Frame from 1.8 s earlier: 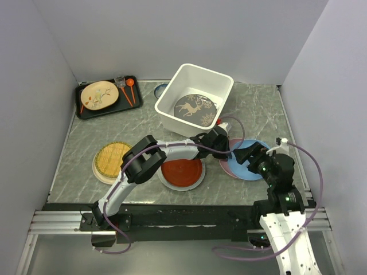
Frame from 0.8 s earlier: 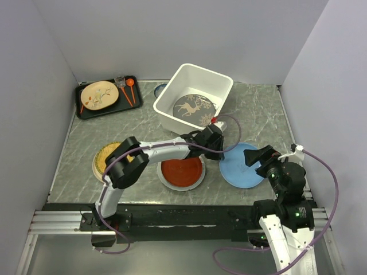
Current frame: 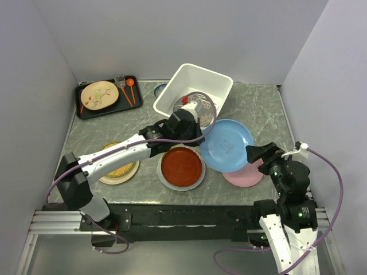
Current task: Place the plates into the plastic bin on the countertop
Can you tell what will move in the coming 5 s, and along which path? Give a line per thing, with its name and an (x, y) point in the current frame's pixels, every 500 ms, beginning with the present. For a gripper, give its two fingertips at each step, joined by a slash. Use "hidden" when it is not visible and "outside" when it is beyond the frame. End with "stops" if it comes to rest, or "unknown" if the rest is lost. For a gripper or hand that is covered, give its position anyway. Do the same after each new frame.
blue plate: (227, 146) (197, 134) (194, 132) (195, 110) (194, 93) (194, 96) (195, 100) (195, 110) stops
robot's left gripper: (204, 139)/(204, 139) (174, 132)/(174, 132) (171, 130)/(171, 130) (174, 114)/(174, 114) (174, 91)/(174, 91) (175, 96)/(175, 96) (176, 99)/(177, 99) (171, 100)/(182, 99) (170, 96)/(183, 95) (181, 106)/(195, 107) (209, 125)/(223, 129)
robot's right gripper: (248, 145)/(262, 155) (237, 139)/(251, 147) (232, 145)/(245, 153) (230, 155)/(243, 164) (229, 157)/(242, 166) (229, 157)/(242, 166) (229, 157)/(242, 166) (230, 156)/(243, 165) (230, 155)/(243, 164) (231, 155)/(244, 164) (235, 153)/(248, 163)

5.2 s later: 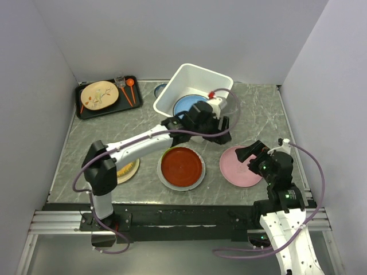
pink plate: (241, 166) (241, 166) (241, 166) (241, 166) (241, 166) (241, 173) (240, 173) (234, 170) (222, 163) (207, 162) (202, 159)
robot's left gripper: (217, 134)/(231, 139) (224, 153)/(237, 159) (222, 159)/(235, 163) (219, 157)/(233, 162) (217, 160)/(229, 164) (223, 163)/(223, 163) (222, 163)/(222, 163) (216, 158)/(216, 158) (203, 152)/(203, 152) (184, 156)/(184, 156) (178, 152)/(178, 152)
robot's right gripper: (237, 150)/(250, 160) (238, 152)/(251, 162) (237, 153)/(250, 162) (237, 153)/(250, 163) (237, 154)/(250, 164) (236, 154)/(249, 164) (235, 155)/(248, 164) (235, 155)/(247, 164) (232, 152)/(244, 159) (229, 145)/(239, 152) (225, 153)/(235, 160)

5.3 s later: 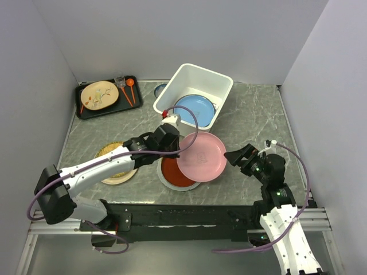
pink plate: (201, 157) (197, 144) (194, 129) (196, 119) (197, 110) (199, 99) (198, 91) (196, 95) (195, 99) (196, 99) (195, 105)
robot's left gripper: (179, 149)/(179, 149) (174, 139)/(175, 139) (172, 125)/(172, 125) (173, 119)/(173, 119) (174, 107)/(175, 107) (180, 94)/(181, 94) (177, 90)/(177, 90) (175, 94)/(175, 94) (175, 97)/(175, 97) (175, 96)/(175, 96) (177, 101)/(177, 101)
robot's right gripper: (225, 154)/(235, 161) (226, 152)/(236, 159) (225, 156)/(235, 162) (223, 157)/(234, 163) (220, 160)/(230, 166) (219, 163)/(228, 170) stops

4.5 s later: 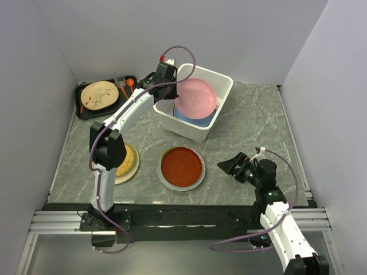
pink plate: (196, 99) (195, 106) (194, 112) stops
robot's left gripper: (175, 96)/(175, 96) (176, 101)/(178, 101) (172, 101)/(185, 101) (169, 91)/(183, 90) (162, 111)/(177, 110) (156, 126)/(170, 125) (152, 137)/(166, 135) (151, 138)/(166, 137) (150, 140)/(165, 139) stops
robot's right gripper: (218, 164)/(227, 171) (218, 165)/(228, 171) (218, 165)/(227, 172) (218, 162)/(227, 167) (213, 159)/(221, 162) (206, 162)/(212, 164) (200, 163)/(205, 164) (195, 165)/(199, 166) (198, 165)/(198, 165) (200, 164)/(200, 164) (201, 163)/(201, 163)

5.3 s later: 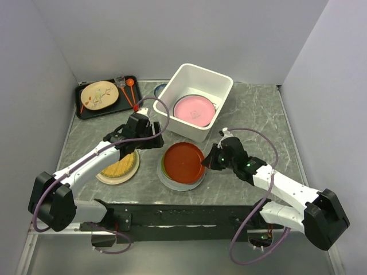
dark red scalloped plate: (184, 163) (185, 156) (186, 149) (185, 139) (189, 124) (190, 112) (189, 103) (188, 93) (189, 90) (190, 97) (189, 106)
robot's right gripper: (202, 163)/(202, 163) (205, 158)/(205, 158) (205, 149)/(205, 149) (206, 140)/(206, 140) (209, 128)/(209, 128) (211, 114)/(211, 114) (206, 106)/(206, 106) (208, 97)/(208, 97) (205, 95)/(205, 95) (208, 102)/(208, 102) (203, 98)/(210, 101)

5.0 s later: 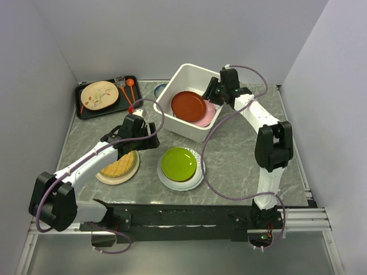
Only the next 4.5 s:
robot's left gripper: (143, 145)/(159, 143) (147, 146)/(162, 144) (154, 148)/(165, 147) (158, 151)/(167, 150) (143, 148)/(156, 145) (120, 141)/(134, 133) (100, 138)/(113, 127) (98, 141)/(108, 131) stops
robot's right gripper: (203, 98)/(210, 101) (204, 92)/(211, 95) (203, 93)/(211, 96) (206, 99)/(213, 101) (194, 108)/(201, 110) (168, 126)/(175, 126) (146, 154)/(153, 153) (135, 158)/(142, 158) (131, 160)/(137, 160) (127, 158)/(133, 159)

